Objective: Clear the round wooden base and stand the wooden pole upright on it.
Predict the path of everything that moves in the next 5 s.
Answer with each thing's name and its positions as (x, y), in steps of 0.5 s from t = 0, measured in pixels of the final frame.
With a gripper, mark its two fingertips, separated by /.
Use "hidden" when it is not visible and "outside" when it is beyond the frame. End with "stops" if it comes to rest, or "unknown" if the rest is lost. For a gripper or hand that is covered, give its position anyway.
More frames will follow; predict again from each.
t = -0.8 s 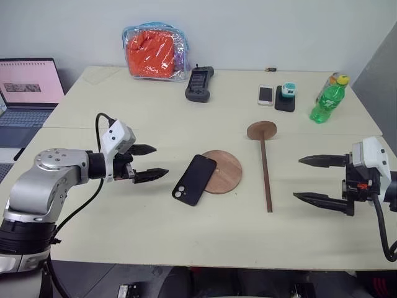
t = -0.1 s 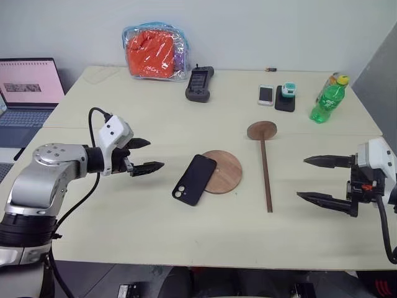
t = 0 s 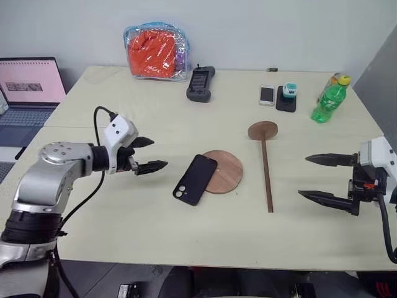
black phone case: (195, 179) (195, 179) (195, 179) (195, 179) (138, 147) (127, 150) (116, 153) (103, 158) (101, 157) (98, 158) (96, 160)
wooden pole with disc top: (264, 153) (265, 153) (265, 153) (265, 153) (261, 151) (266, 152) (270, 153) (262, 151) (261, 150) (262, 150) (258, 101)
left gripper: (154, 142)/(168, 163) (175, 151)/(186, 166) (190, 161)/(198, 169) (194, 164)/(195, 166) (131, 136)/(131, 139) (123, 127)/(130, 138) (115, 118)/(130, 136) (180, 141)/(183, 165) (204, 148)/(206, 174) (209, 149)/(212, 175) (189, 148)/(194, 173)
right gripper: (305, 159)/(298, 191) (289, 162)/(281, 195) (280, 163)/(270, 197) (280, 163)/(270, 198) (258, 153)/(252, 191) (254, 151)/(249, 187) (251, 148)/(246, 183) (270, 142)/(256, 158) (266, 143)/(254, 153) (259, 145)/(252, 151) (249, 102)/(245, 106)

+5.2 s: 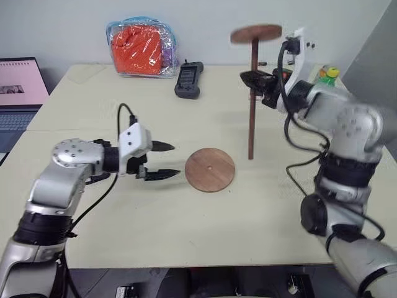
black phone case: (95, 161) (95, 161) (95, 161) (95, 161) (95, 161) (95, 161) (96, 161) (97, 161) (105, 161) stops
wooden pole with disc top: (254, 69) (216, 65) (208, 94) (205, 107) (203, 110) (205, 110) (204, 111) (203, 112) (211, 118) (215, 122) (216, 119)
left gripper: (176, 148)/(181, 171) (171, 161)/(175, 186) (172, 164)/(175, 189) (172, 166)/(174, 191) (174, 166)/(176, 191) (174, 166)/(176, 191) (173, 165)/(176, 189) (173, 163)/(176, 187) (173, 162)/(177, 186) (176, 162)/(180, 186) (177, 161)/(181, 185)
right gripper: (243, 73)/(240, 76) (203, 71)/(198, 77) (199, 99)/(193, 103) (197, 111)/(192, 115) (195, 114)/(190, 117) (197, 114)/(191, 118) (196, 115)/(191, 119) (196, 117)/(190, 120) (204, 122)/(198, 125) (208, 125)/(202, 129) (212, 133)/(203, 141)

